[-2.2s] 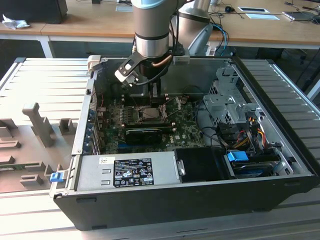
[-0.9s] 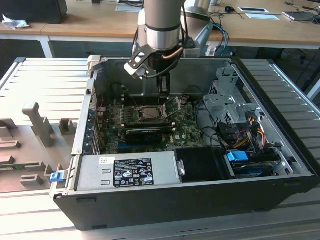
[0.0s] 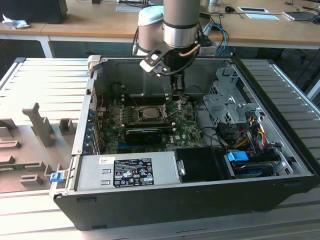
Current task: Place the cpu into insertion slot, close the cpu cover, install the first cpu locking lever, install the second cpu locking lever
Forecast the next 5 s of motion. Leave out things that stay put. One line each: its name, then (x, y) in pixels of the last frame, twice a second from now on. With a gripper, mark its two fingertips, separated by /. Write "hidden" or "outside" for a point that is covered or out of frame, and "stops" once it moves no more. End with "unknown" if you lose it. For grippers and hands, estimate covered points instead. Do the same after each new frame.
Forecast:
metal cpu socket cover: (171, 107) (171, 107) (171, 107) (170, 106) (169, 106) (163, 105) (157, 108) (151, 113) stops
gripper: (175, 101)/(175, 101) (183, 101)/(183, 101) (186, 104)/(186, 104) (180, 104)/(180, 104) (177, 104)/(177, 104) (166, 104)/(166, 104) (162, 106)/(162, 106) (157, 108)/(157, 108) (155, 108)/(155, 108) (153, 108)/(153, 108) (152, 108)/(152, 108)

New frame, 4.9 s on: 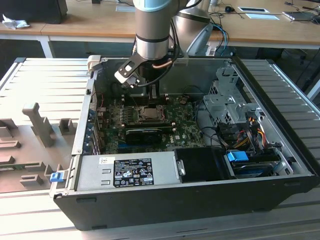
gripper: (152, 108)/(152, 108) (152, 103)/(152, 103) (153, 98)/(153, 98) stops

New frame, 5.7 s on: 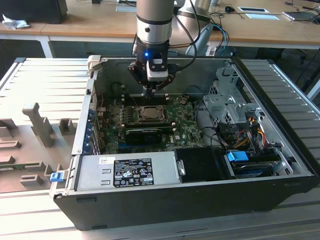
gripper: (150, 98)/(150, 98) (150, 98)/(150, 98) (150, 98)/(150, 98) (150, 98)/(149, 98) (150, 98)/(149, 98) (149, 98)/(149, 98) (149, 98)/(149, 98) (145, 98)/(145, 98) (140, 100)/(140, 100) (132, 100)/(132, 100) (126, 98)/(126, 98)

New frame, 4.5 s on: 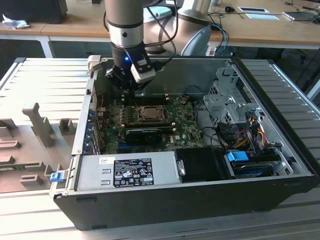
thin metal cpu locking lever: (133, 99) (133, 99) (133, 99) (137, 98) (140, 98) (142, 99) (144, 100) (146, 101) stops
gripper: (132, 100)/(132, 100) (126, 98)/(126, 98) (125, 96)/(125, 96) (132, 96)/(132, 96) (142, 96)/(141, 96) (145, 96)/(145, 96) (147, 98)/(147, 98) stops

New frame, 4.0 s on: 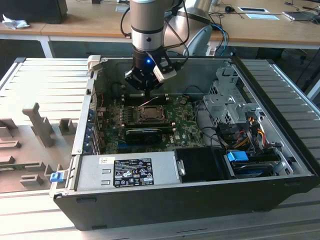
gripper: (147, 99)/(147, 99) (147, 99)/(147, 99) (148, 99)/(148, 99) (149, 99)/(149, 99) (150, 99)/(150, 99) (151, 99)/(151, 99) (153, 99)/(153, 99) (154, 100)/(153, 100) (154, 101)/(154, 101) stops

